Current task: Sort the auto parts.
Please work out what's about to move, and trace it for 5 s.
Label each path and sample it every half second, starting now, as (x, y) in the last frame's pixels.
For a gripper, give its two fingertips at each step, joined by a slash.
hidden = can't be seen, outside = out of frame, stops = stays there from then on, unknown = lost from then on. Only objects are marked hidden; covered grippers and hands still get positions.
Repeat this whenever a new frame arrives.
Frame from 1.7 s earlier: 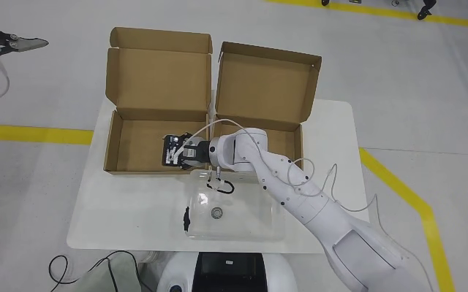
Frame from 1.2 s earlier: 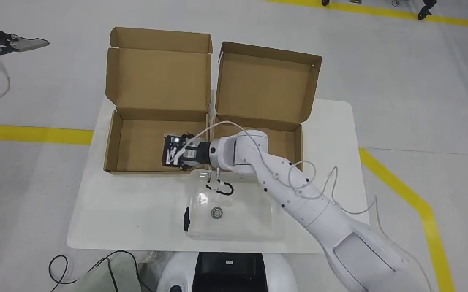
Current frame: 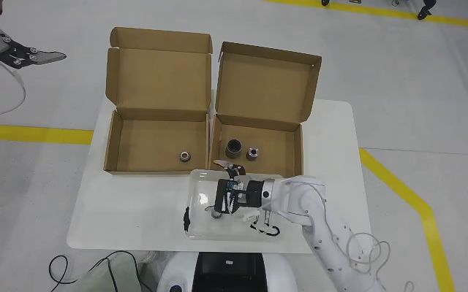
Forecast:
robot's right gripper: (207, 212)/(216, 160) (212, 222)/(218, 169) (214, 224)/(221, 173) (216, 223)/(221, 179) (215, 224)/(218, 189) (217, 224)/(216, 194) (217, 222)/(216, 191) (216, 214)/(218, 181) (220, 212)/(218, 177) (214, 214)/(212, 189) (213, 216)/(210, 192)

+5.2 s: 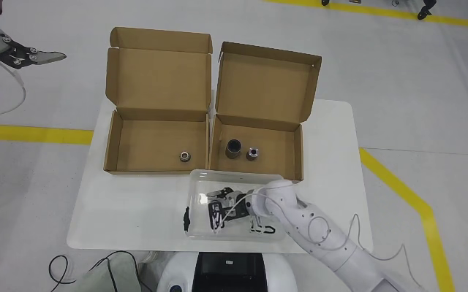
ribbed metal bearing: (214, 204) (211, 200) (208, 193) (201, 179) (194, 159) (188, 135) (181, 123) (178, 137) (186, 137) hidden hidden
robot's right gripper: (213, 216)/(210, 194) (211, 207)/(210, 203) (208, 201)/(208, 197) (198, 187)/(199, 182) (195, 163)/(196, 158) (186, 144)/(188, 137) (178, 134)/(180, 127) (176, 145)/(177, 139) (182, 142)/(183, 138) (179, 142)/(180, 139) (179, 145)/(180, 141)

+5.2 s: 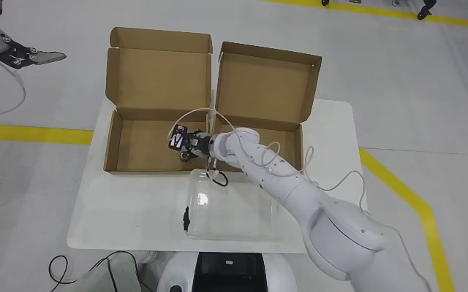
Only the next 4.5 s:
robot's right gripper: (180, 145)/(182, 140) (167, 156)/(178, 120) (165, 162)/(176, 118) (185, 167)/(202, 121) (231, 171)/(258, 131) (274, 183)/(311, 150) (301, 200)/(347, 173) (315, 210)/(367, 187) stops

